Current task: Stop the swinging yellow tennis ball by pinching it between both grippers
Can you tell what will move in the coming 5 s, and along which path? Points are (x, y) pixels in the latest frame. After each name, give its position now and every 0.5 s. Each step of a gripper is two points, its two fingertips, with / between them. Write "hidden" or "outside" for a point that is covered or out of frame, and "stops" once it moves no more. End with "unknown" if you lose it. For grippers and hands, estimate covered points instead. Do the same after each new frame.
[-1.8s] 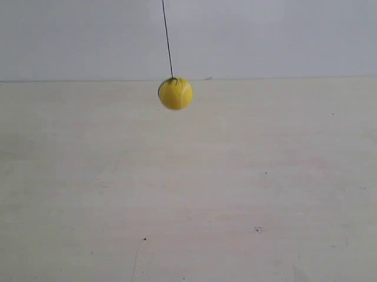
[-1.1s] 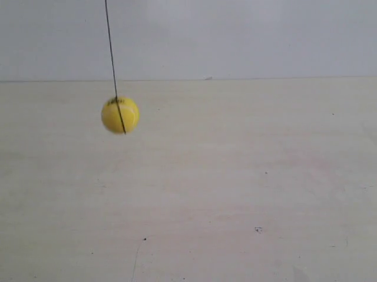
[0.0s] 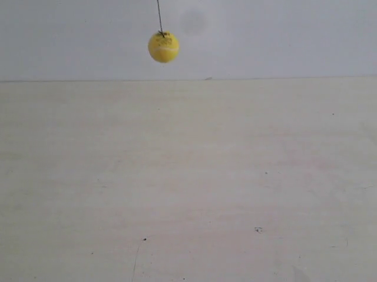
yellow tennis ball: (164, 47) (104, 122) (150, 103) (176, 88) (120, 90) (187, 107) (175, 110) (168, 93) (152, 119) (143, 135) (176, 136)
robot's left gripper: outside outside (74, 99)/(75, 101) (123, 119)/(123, 120) (118, 131)/(119, 132) (117, 126)/(118, 127) (137, 129)/(138, 131) (133, 125)/(134, 127) (131, 115)/(132, 117) (131, 113)/(132, 115) (141, 127)/(142, 129)
robot's right gripper: outside outside (274, 118)/(274, 118) (255, 121)/(255, 121) (221, 142)/(221, 142) (197, 140)/(197, 140) (197, 140)/(197, 140) (198, 135)/(198, 135) (196, 124)/(196, 124) (192, 121)/(192, 121) (191, 127)/(191, 127)

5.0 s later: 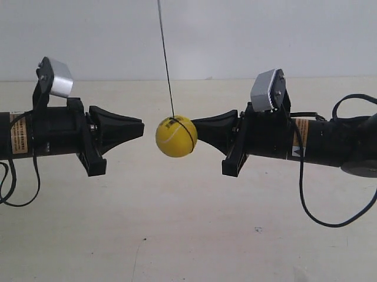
yellow tennis ball: (176, 136) (167, 122) (165, 123) (162, 124) (160, 125) (160, 125) (159, 125) (160, 129) (153, 127) (154, 123) (154, 127)
robot's left gripper: (141, 127)/(142, 129) (143, 126)/(144, 128) (143, 126)/(144, 127) (143, 126)/(144, 127) (142, 127)/(143, 129) (142, 127)/(143, 128) (141, 128)/(142, 129) (129, 118)/(130, 120) (125, 120)/(126, 121) (123, 122)/(124, 123) (122, 126)/(123, 128)
robot's right gripper: (191, 127)/(191, 127) (191, 127)/(191, 127) (191, 127)/(191, 127) (189, 124)/(189, 124) (178, 126)/(178, 126) (178, 126)/(178, 126) (177, 126)/(177, 126) (190, 120)/(190, 120) (189, 123)/(189, 123) (189, 124)/(189, 124) (185, 132)/(185, 132)

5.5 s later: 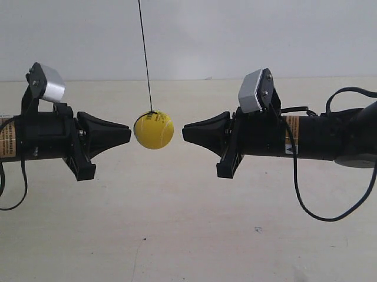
robot's left gripper: (128, 133)/(129, 135) (128, 127)/(129, 129) (127, 121)/(128, 123) (128, 122)/(129, 123) (128, 121)/(130, 123) (129, 122)/(130, 124) (130, 123)/(131, 125) (132, 127)/(133, 129) (133, 130)/(134, 132) (133, 130)/(134, 132) (103, 108)/(104, 110)
robot's right gripper: (185, 132)/(185, 132) (177, 132)/(177, 132) (177, 131)/(177, 131) (175, 132)/(175, 132) (175, 132)/(175, 132) (175, 132)/(175, 132) (175, 132)/(175, 132) (175, 132)/(175, 132) (175, 132)/(175, 132) (175, 132)/(175, 132) (197, 121)/(197, 121)

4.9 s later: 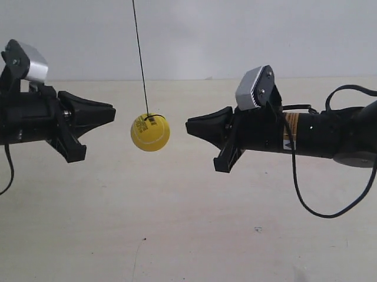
yellow tennis ball: (150, 132) (152, 130) (152, 131) (151, 131) (148, 126) (141, 130) (140, 130) (141, 130) (139, 135) (145, 145) (143, 137)
robot's left gripper: (112, 112)/(113, 114) outside outside outside outside outside outside outside outside outside outside
robot's right gripper: (188, 126)/(188, 126) (255, 66)/(255, 66) (349, 9)/(349, 9) (349, 12)/(349, 12) outside outside outside outside stops

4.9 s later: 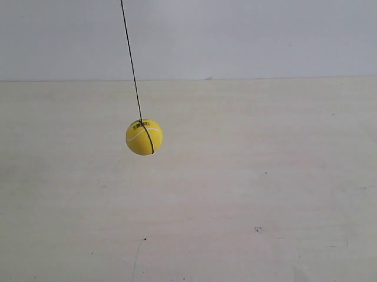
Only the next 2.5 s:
yellow tennis ball: (144, 137) (138, 137) (144, 151) (144, 139) (139, 145) (143, 141)

